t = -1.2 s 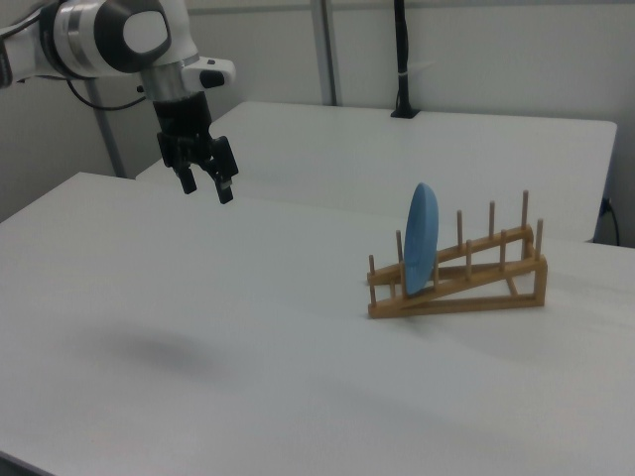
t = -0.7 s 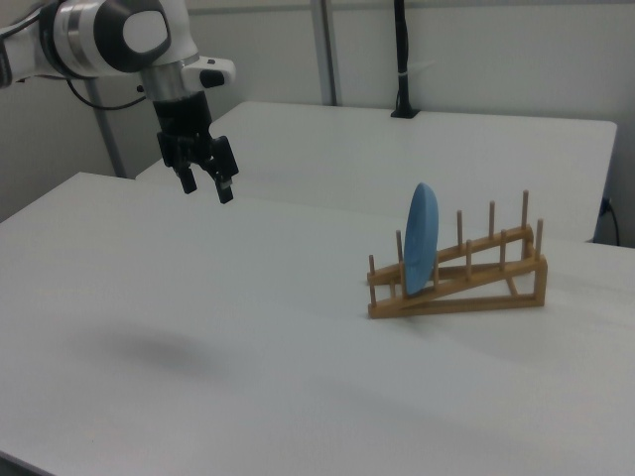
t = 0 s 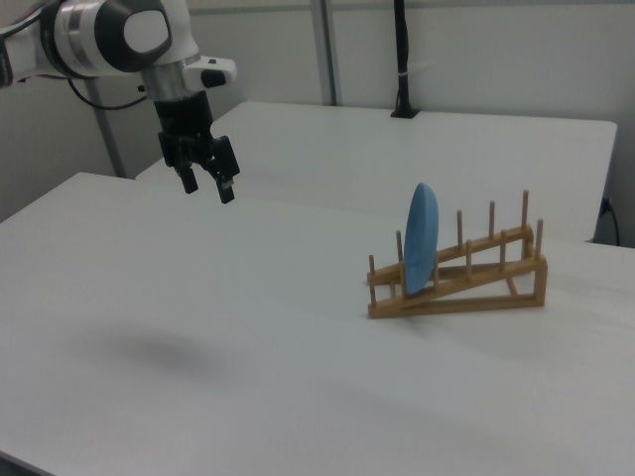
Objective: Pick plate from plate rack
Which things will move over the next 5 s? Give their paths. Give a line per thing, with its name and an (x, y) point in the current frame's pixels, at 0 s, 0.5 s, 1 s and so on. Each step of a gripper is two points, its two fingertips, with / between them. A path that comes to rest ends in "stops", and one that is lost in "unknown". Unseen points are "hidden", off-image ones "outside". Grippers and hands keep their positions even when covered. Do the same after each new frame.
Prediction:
blue plate: (421, 239) (421, 239) (421, 239) (421, 239) (421, 239) (421, 239) (421, 239) (423, 234) (424, 229) (425, 206) (411, 189)
gripper: (229, 201)/(196, 193) (230, 201)/(196, 192) (253, 189)/(220, 180) (302, 177)/(268, 170) (363, 183)/(331, 181) (415, 209)/(392, 207) (432, 231)/(414, 228) (442, 236)/(429, 234) (439, 235)/(434, 234) (446, 226)/(444, 225) (446, 176)/(445, 176)

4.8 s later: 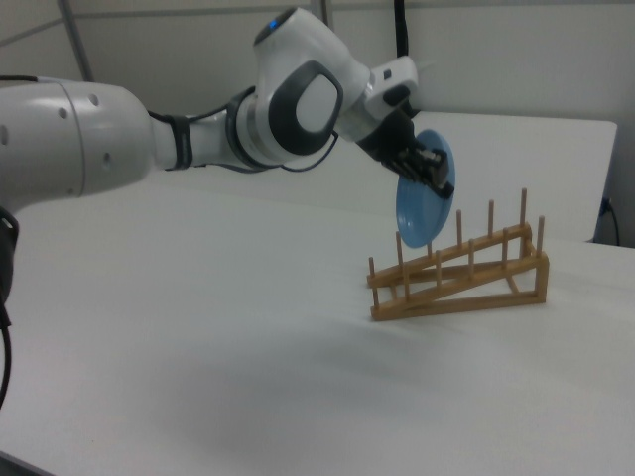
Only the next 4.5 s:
blue plate: (426, 188) (379, 190) (333, 191) (277, 237) (219, 309) (216, 329) (212, 350) (210, 360) stops
gripper: (450, 194)/(448, 194) (429, 161)/(427, 161) (376, 181)/(374, 181) (312, 236)/(310, 235) (273, 310)/(271, 310) (269, 351)/(267, 351) (292, 359)/(261, 356) (312, 311)/(261, 307) (284, 241)/(239, 238) (232, 195)/(197, 189)

